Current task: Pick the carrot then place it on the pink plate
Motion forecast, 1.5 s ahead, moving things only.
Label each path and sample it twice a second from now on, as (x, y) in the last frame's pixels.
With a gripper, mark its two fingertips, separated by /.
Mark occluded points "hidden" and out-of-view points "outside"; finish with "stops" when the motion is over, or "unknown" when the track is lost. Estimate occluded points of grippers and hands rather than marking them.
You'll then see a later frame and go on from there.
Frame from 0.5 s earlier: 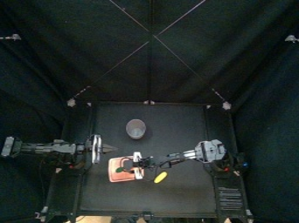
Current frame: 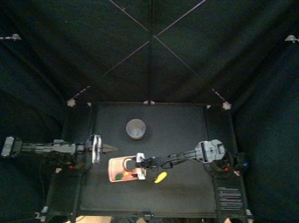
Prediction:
robot's right gripper: (132, 177)/(132, 166) (140, 164)/(140, 153) (161, 160)/(161, 148) (179, 159)/(178, 146)

